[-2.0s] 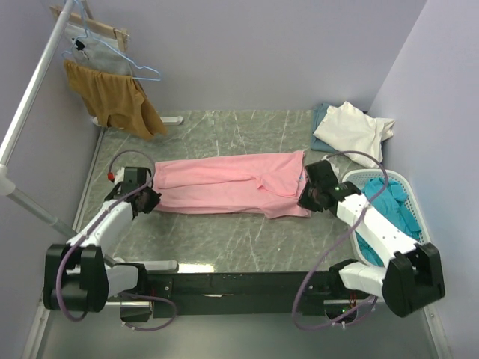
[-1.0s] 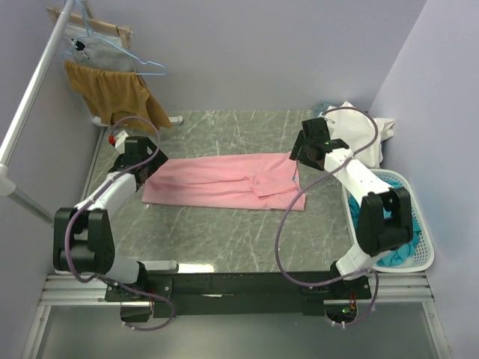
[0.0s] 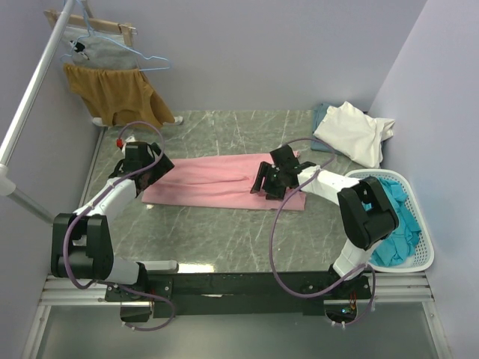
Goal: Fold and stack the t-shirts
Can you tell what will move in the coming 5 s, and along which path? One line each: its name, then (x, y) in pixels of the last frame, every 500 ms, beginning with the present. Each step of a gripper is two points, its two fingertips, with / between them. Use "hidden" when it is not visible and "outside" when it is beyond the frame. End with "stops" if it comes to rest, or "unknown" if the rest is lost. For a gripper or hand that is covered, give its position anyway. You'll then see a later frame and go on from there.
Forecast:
pink t-shirt: (227, 182) (227, 182) (227, 182) (227, 182) (233, 183) (236, 193) (231, 207) (231, 209) (229, 200) (229, 190) (235, 184)
robot's left gripper: (153, 179)/(171, 165) (153, 181)/(172, 166) (154, 180)/(173, 166) (168, 169)/(186, 157) (177, 184)/(196, 173) (202, 232)/(222, 223) (206, 192)/(229, 187) (254, 159)/(273, 162) (250, 149)/(266, 151) (233, 139)/(250, 139) (223, 136)/(240, 135)
robot's right gripper: (252, 192)/(265, 197) (246, 170)/(258, 174) (269, 162)/(285, 166) (268, 179)/(283, 182) (274, 174)/(289, 178) (257, 147)/(273, 149) (266, 129)/(284, 133) (286, 174)/(304, 179) (241, 208)/(258, 207) (219, 221)/(236, 219) (237, 219)/(255, 218)

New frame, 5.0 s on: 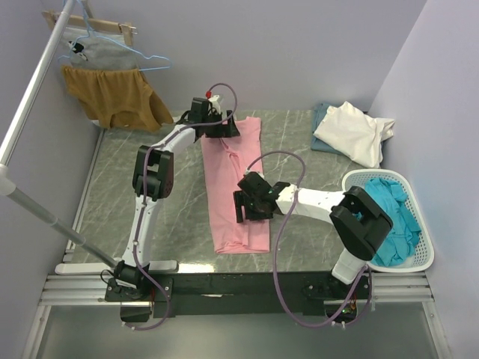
robot's left gripper: (223, 135)/(239, 135) (225, 130)/(243, 130) (218, 208)/(239, 209) (224, 221)/(245, 223) (215, 235)/(237, 237) (200, 241)/(225, 239) (205, 250)/(218, 249) (209, 252)/(209, 252) (203, 254)/(213, 253) (196, 258)/(214, 254) (208, 256)/(208, 256)
robot's right gripper: (238, 221)/(257, 218) (249, 220)/(269, 217) (267, 229)/(280, 228) (264, 232)/(272, 232) (265, 236)/(272, 236) (262, 236)/(268, 236) (258, 239)/(262, 239) (268, 240)/(271, 240) (274, 241)/(279, 241) (260, 248)/(274, 250) (261, 251)/(263, 251)

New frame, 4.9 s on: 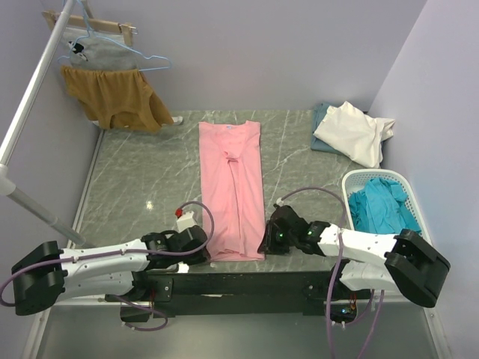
pink t-shirt: (233, 191) (233, 194) (232, 195) (232, 196) (232, 187) (231, 174) (231, 170) stops
robot's left gripper: (207, 256)/(209, 255) (204, 259)/(204, 259) (198, 259)/(211, 256) (208, 258)/(208, 258) (212, 236)/(212, 236) (201, 200)/(201, 200) (204, 180)/(206, 179) (193, 168)/(216, 165) (205, 188)/(226, 186) (211, 172)/(232, 169) (203, 166)/(225, 164)
robot's right gripper: (259, 251)/(262, 251) (270, 251)/(272, 251) (261, 250)/(272, 252) (257, 256)/(257, 256) (255, 238)/(255, 238) (257, 200)/(257, 200) (254, 181)/(254, 181) (253, 169)/(265, 170) (239, 189)/(250, 190) (238, 179)/(249, 180) (248, 159)/(260, 159)

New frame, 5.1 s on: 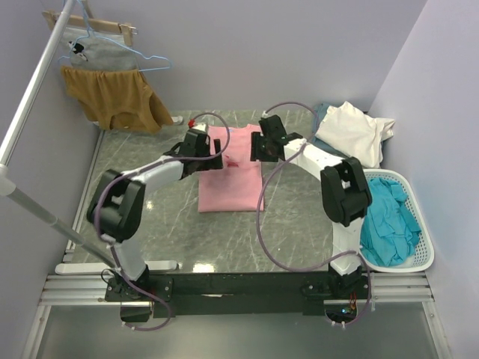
pink t-shirt: (231, 169) (231, 169) (231, 169) (231, 170) (232, 191) (232, 192) (231, 184) (230, 179) (229, 179) (229, 175) (216, 164)
robot's left gripper: (198, 165)/(221, 163) (185, 196)/(208, 192) (190, 207)/(209, 203) (212, 208)/(212, 208) (211, 228)/(211, 228) (211, 221)/(211, 221) (207, 175)/(207, 175) (189, 159)/(211, 153) (207, 151)/(227, 148) (212, 166)/(231, 163) (196, 156)/(214, 151)
robot's right gripper: (252, 159)/(264, 160) (265, 197)/(277, 199) (255, 204)/(266, 206) (255, 207)/(255, 207) (262, 225)/(262, 225) (262, 221)/(262, 221) (255, 168)/(255, 168) (251, 142)/(266, 143) (242, 152)/(255, 152) (231, 152)/(244, 152) (241, 143)/(254, 146)

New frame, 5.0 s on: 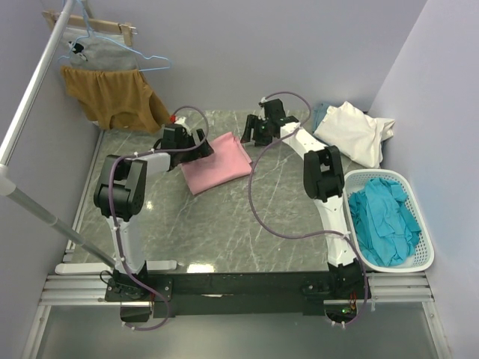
pink t-shirt: (216, 163) (213, 163) (214, 163) (213, 163) (226, 193) (232, 207) (233, 209) (237, 207) (243, 202) stops
robot's left gripper: (195, 156)/(213, 151) (182, 142)/(202, 136) (176, 170)/(197, 162) (184, 159)/(200, 153) (201, 178)/(203, 177) (191, 191)/(208, 183) (203, 193)/(220, 188) (207, 193)/(214, 191) (206, 189)/(211, 187) (202, 185)/(218, 179) (216, 191)/(232, 187)
robot's right gripper: (242, 143)/(255, 146) (241, 147)/(255, 149) (229, 155)/(243, 155) (230, 160)/(234, 161) (248, 198)/(248, 198) (257, 205)/(267, 207) (250, 189)/(260, 190) (261, 189)/(261, 189) (261, 183)/(270, 186) (272, 186)/(289, 190) (253, 194)/(266, 198)

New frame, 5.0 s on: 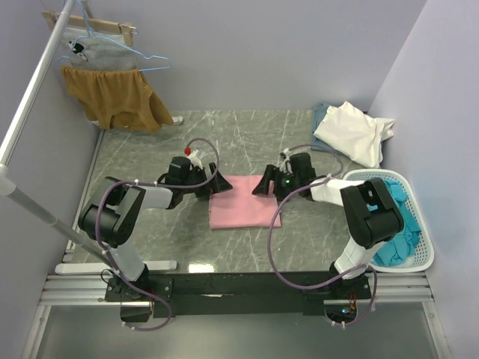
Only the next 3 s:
pink t-shirt: (244, 201) (250, 190) (276, 157) (341, 117) (348, 139) (351, 136) (351, 134)
robot's left gripper: (216, 192)/(232, 187) (221, 193)/(236, 188) (211, 192)/(229, 187) (212, 192)/(230, 187) (212, 191)/(230, 186) (206, 180)/(225, 177) unknown
robot's right gripper: (253, 194)/(266, 198) (244, 203)/(244, 203) (283, 150)/(284, 151) (351, 116)/(352, 117) (342, 148)/(360, 162) (331, 143)/(352, 158) unknown

